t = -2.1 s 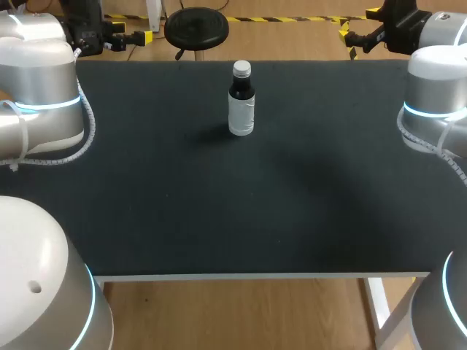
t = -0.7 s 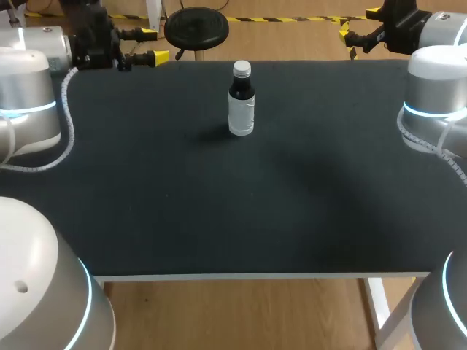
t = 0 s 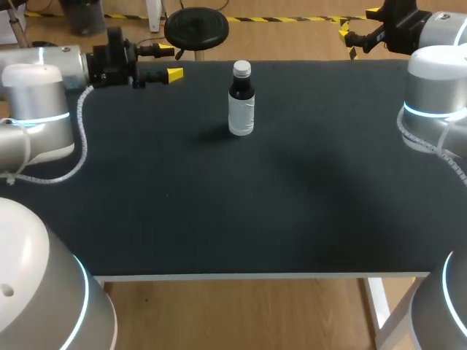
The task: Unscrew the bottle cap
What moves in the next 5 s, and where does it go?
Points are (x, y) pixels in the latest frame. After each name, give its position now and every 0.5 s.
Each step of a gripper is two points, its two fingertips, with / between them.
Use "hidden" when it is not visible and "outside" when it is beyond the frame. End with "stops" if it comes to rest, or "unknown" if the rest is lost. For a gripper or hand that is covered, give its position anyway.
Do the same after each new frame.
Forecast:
robot's left gripper: (175, 50)/(182, 68) (176, 49)/(183, 68) (191, 59)/(193, 83) (207, 68)/(206, 92) (222, 68)/(220, 91) (236, 69)/(233, 91) (245, 69)/(241, 92) (249, 69)/(244, 91) stops

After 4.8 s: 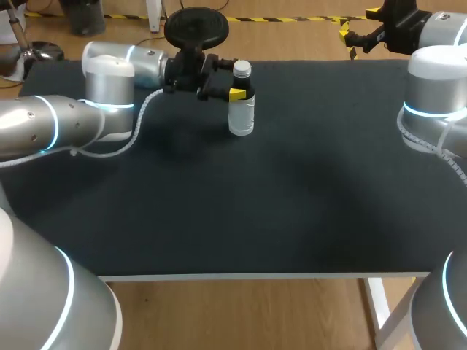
robot's left gripper: (252, 69)/(247, 90) (251, 73)/(249, 84) (249, 71)/(246, 81) stops
robot's right gripper: (339, 32)/(363, 14) (339, 32)/(363, 14) (339, 32)/(363, 14) (339, 32)/(363, 14) (339, 32)/(363, 14) (339, 32)/(363, 14) (339, 32)/(363, 14) (325, 32)/(342, 16) (300, 44)/(314, 26) (277, 59)/(290, 41) (258, 69)/(269, 49)

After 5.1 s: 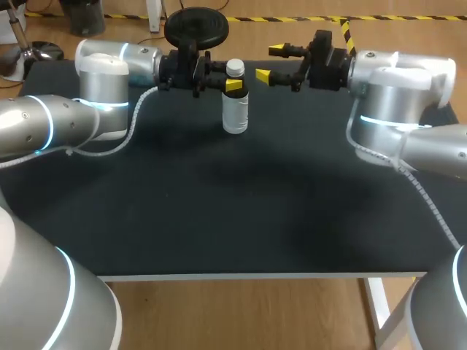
robot's right gripper: (255, 71)/(266, 50) (253, 71)/(263, 52) (253, 71)/(264, 51) (243, 68)/(257, 47) (225, 70)/(243, 50) (216, 70)/(237, 52) (217, 74)/(241, 58) (216, 71)/(242, 57) (215, 71)/(241, 57) (224, 66)/(236, 60) (227, 68)/(238, 62)

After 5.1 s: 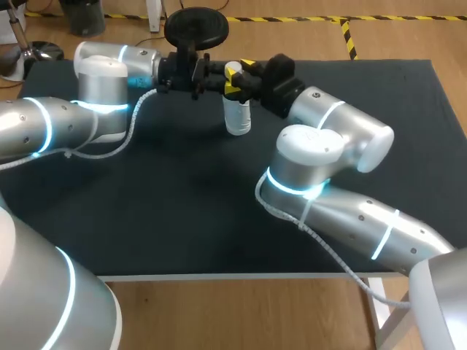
robot's right gripper: (226, 68)/(237, 62) (226, 68)/(235, 61) (228, 69)/(234, 62) (234, 68)/(236, 60) (234, 71)/(232, 64) (239, 70)/(233, 65) (239, 69)/(238, 68) (254, 74)/(242, 60) (260, 62)/(247, 41) (251, 57)/(238, 37) (246, 55)/(235, 34)

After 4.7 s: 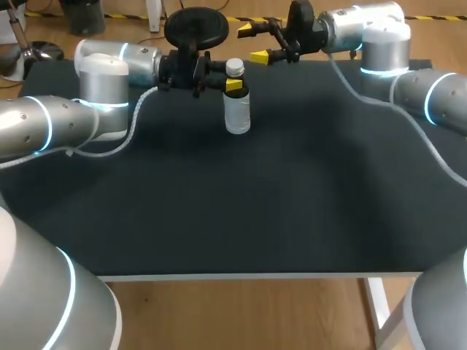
white bottle cap: (235, 67) (235, 67) (235, 67) (235, 67) (235, 67) (235, 67) (236, 67) (237, 66) (237, 66) (236, 66) (243, 59)
robot's right gripper: (248, 55)/(236, 34) (243, 56)/(234, 35) (235, 58)/(233, 37) (228, 61)/(237, 40) (224, 61)/(242, 42) (220, 64)/(243, 47) (219, 63)/(244, 48) (221, 60)/(238, 51) (221, 60)/(232, 53) (219, 58)/(229, 52) (225, 56)/(233, 48)

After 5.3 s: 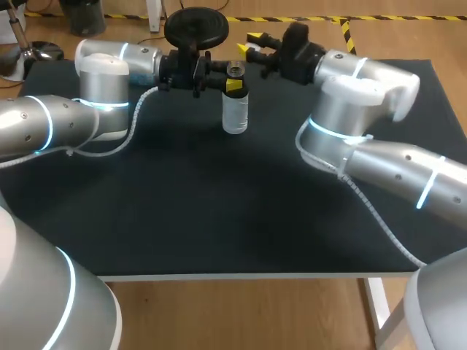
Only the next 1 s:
white bottle cap: (252, 49) (287, 77) (303, 107)
robot's right gripper: (236, 45)/(244, 37) (271, 72)/(280, 66) (288, 102)/(298, 97)

